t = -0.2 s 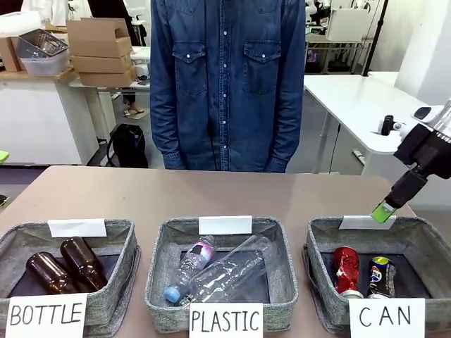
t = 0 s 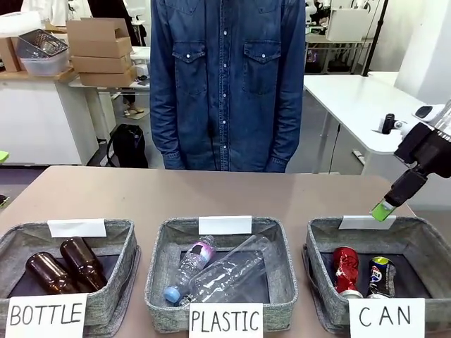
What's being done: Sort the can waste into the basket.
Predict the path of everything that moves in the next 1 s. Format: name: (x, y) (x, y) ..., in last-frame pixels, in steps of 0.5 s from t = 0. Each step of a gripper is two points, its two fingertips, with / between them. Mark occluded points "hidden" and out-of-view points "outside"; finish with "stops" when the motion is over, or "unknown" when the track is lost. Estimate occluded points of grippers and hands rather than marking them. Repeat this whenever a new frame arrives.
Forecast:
robot's right gripper: (384, 209)/(375, 217) (371, 172)/(355, 145) (368, 173)/(351, 148)

